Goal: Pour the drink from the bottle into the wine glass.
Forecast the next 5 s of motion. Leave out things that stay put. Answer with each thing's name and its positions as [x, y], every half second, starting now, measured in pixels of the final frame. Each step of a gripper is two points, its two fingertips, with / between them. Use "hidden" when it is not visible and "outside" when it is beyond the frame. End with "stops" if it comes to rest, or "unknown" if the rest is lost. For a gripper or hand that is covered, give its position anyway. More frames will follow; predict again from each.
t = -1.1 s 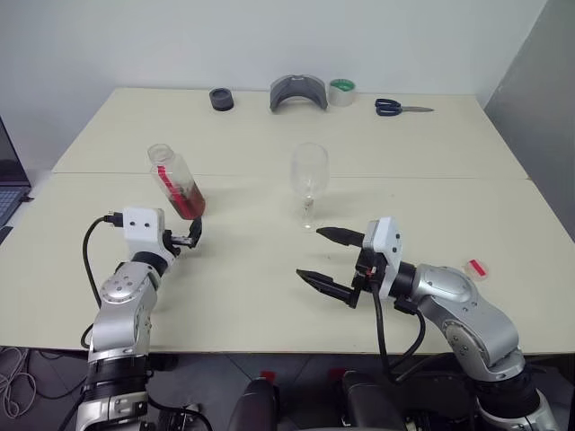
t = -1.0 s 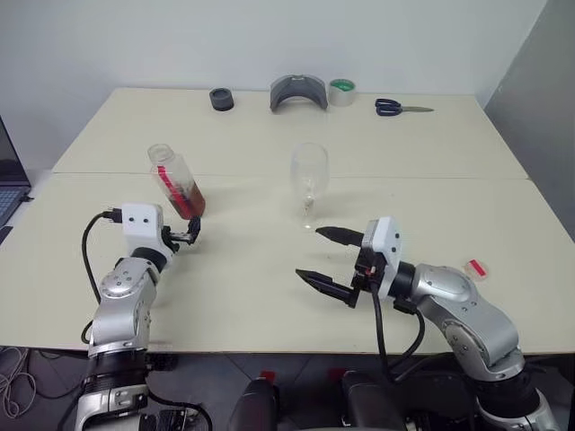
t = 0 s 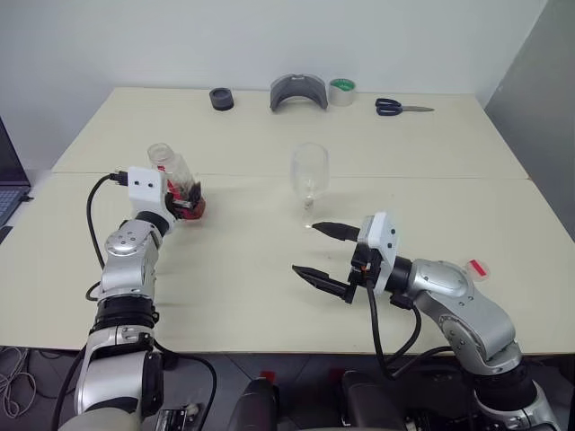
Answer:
clear plastic drink bottle: [178, 183] [186, 182] [224, 157] [262, 131] [268, 130] [271, 123] [270, 119] [268, 114] [268, 110] [268, 108] [266, 104]
left gripper: [148, 182]/[199, 181] [168, 181]/[201, 180] [210, 150]/[239, 159] [254, 118]/[276, 140] [275, 111]/[277, 143] [279, 104]/[273, 138] [275, 100]/[269, 134] [273, 94]/[266, 130] [272, 89]/[265, 125] [273, 87]/[266, 123] [273, 83]/[264, 119]
right gripper: [292, 267]/[312, 225] [298, 259]/[319, 219] [334, 237]/[361, 201] [369, 215]/[402, 184] [369, 209]/[403, 179] [366, 211]/[400, 181] [363, 216]/[395, 185] [359, 218]/[390, 187] [357, 218]/[388, 187] stops

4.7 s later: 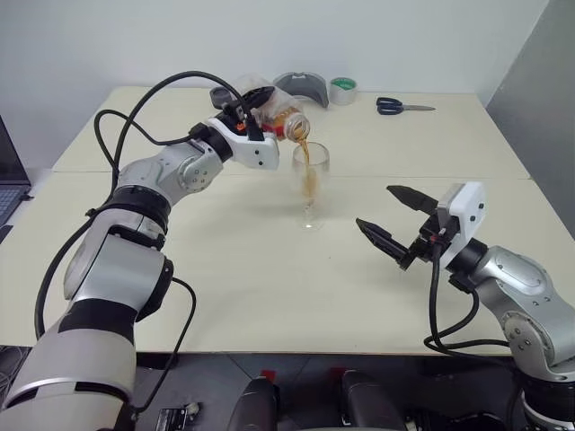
clear plastic drink bottle: [269, 107] [265, 101] [264, 95] [264, 93] [264, 92] [267, 92] [270, 93] [260, 94] [208, 152] [183, 183] [184, 184]
left gripper: [274, 87]/[266, 123] [272, 81]/[263, 117] [271, 75]/[262, 111] [271, 73]/[262, 110] [271, 72]/[262, 109] [274, 72]/[265, 109] [274, 73]/[270, 109] [248, 84]/[272, 106] [191, 151]/[223, 154] [165, 181]/[199, 181] [156, 189]/[209, 189]
right gripper: [356, 219]/[386, 188] [353, 220]/[384, 189] [349, 222]/[380, 190] [349, 224]/[378, 193] [348, 225]/[377, 193] [348, 225]/[377, 193] [346, 224]/[376, 192] [339, 220]/[371, 188] [310, 236]/[338, 198] [294, 238]/[318, 200] [293, 237]/[317, 199]

